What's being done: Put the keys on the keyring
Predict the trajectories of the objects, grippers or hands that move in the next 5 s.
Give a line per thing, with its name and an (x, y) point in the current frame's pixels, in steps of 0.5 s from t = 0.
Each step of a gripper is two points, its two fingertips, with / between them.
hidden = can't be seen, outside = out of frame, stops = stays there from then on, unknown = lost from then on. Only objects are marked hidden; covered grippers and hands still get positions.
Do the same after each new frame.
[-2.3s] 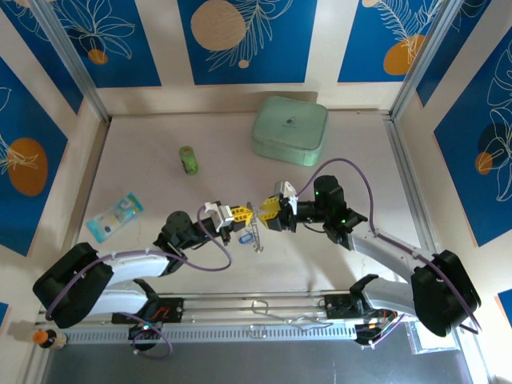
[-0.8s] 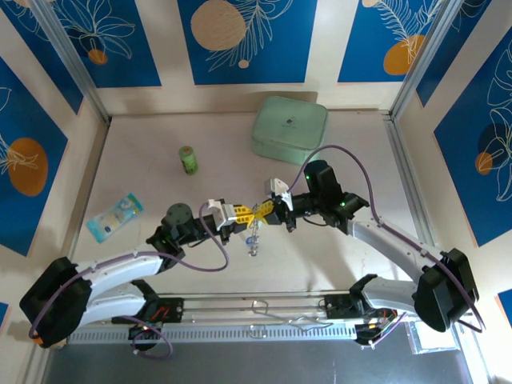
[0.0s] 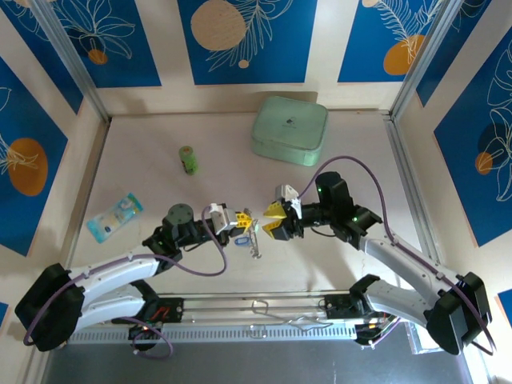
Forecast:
key with blue tag: (242, 241) (244, 241) (245, 242) (247, 243) (249, 244) (251, 245) (254, 246) stops

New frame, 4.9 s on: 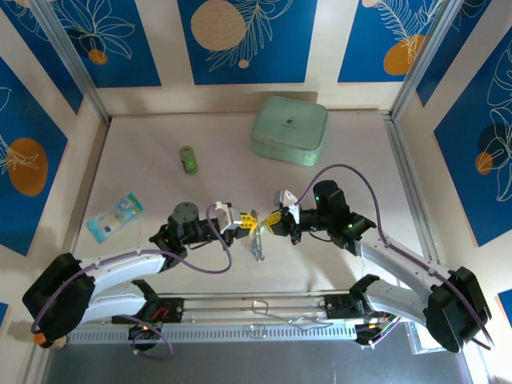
key with blue tag: (256, 248) (260, 247) (253, 249) (253, 248) (260, 247) (265, 241) (258, 249) (250, 248) (241, 248) (254, 247) (256, 247)
robot's left gripper: (257, 223)/(257, 223) (257, 225)/(257, 225) (258, 224)/(258, 224) (255, 220)/(256, 224) (253, 225)/(254, 230) (253, 228)/(254, 233) (254, 230)/(254, 230) (256, 227)/(256, 227) stops

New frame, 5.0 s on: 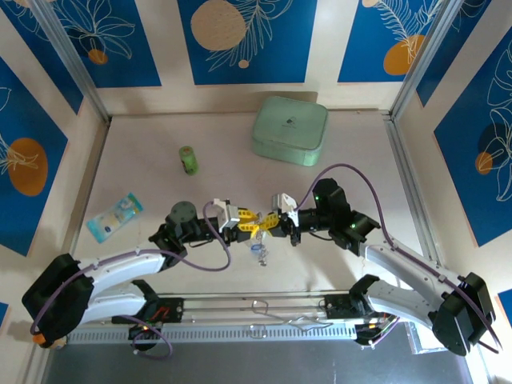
key with blue tag: (256, 247) (242, 247) (252, 246) (257, 247) (249, 246) stops

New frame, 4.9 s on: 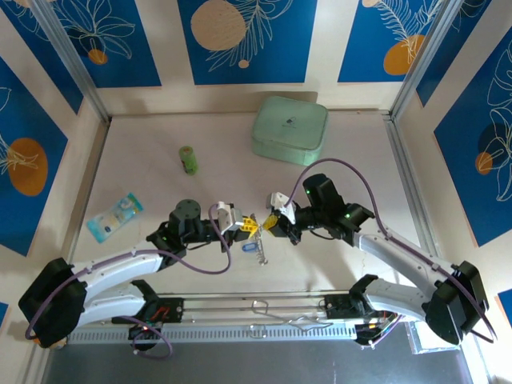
key with blue tag: (250, 247) (257, 247) (250, 251) (251, 252) (251, 254) (252, 252) (253, 251) (249, 251) (262, 250) (261, 250) (261, 254)

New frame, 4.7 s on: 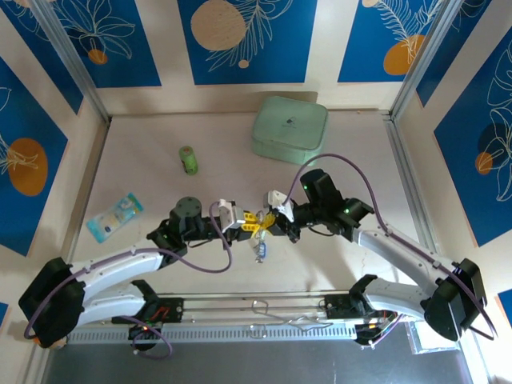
key with blue tag: (261, 250) (261, 258) (261, 253) (242, 257) (235, 259) (251, 249) (256, 246) (257, 246) (252, 248) (248, 247) (257, 243)
key with green tag: (263, 230) (262, 234) (261, 231) (263, 229) (263, 228) (263, 224) (264, 219) stops
robot's left gripper: (259, 222)/(260, 227) (260, 230)/(260, 230) (260, 227)/(260, 227) (260, 228)/(260, 228) (260, 227)/(260, 227) (260, 226)/(260, 226) (259, 217)/(259, 217) (260, 215)/(260, 215) (259, 216)/(259, 216) (258, 220)/(258, 220) (258, 221)/(258, 222)
robot's right gripper: (262, 227)/(262, 227) (265, 235)/(266, 226) (265, 231)/(265, 226) (265, 230)/(265, 229) (264, 234)/(265, 225) (265, 236)/(266, 224) (260, 231)/(263, 223) (262, 217)/(262, 216) (263, 220)/(264, 219) stops

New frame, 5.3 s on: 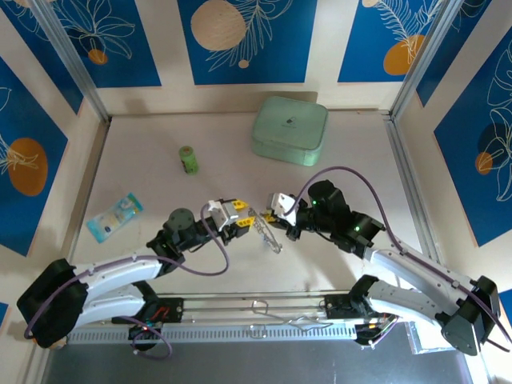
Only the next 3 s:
round metal keyring: (265, 230) (232, 233) (231, 235) (242, 234) stops
key with blue tag: (266, 239) (236, 244) (220, 246) (220, 243) stops
key with green tag: (266, 215) (238, 214) (247, 218) (270, 220) (276, 218) stops
robot's left gripper: (248, 206)/(253, 217) (171, 185)/(187, 185) (173, 194)/(188, 194) (157, 184)/(188, 185) (139, 181)/(170, 179) (148, 184)/(177, 185) (150, 182)/(178, 183)
robot's right gripper: (266, 215)/(267, 215) (231, 213)/(231, 212) (252, 216)/(252, 216) (281, 224)/(283, 213) (326, 185)/(340, 184) (329, 187)/(343, 186) (330, 176)/(348, 176)

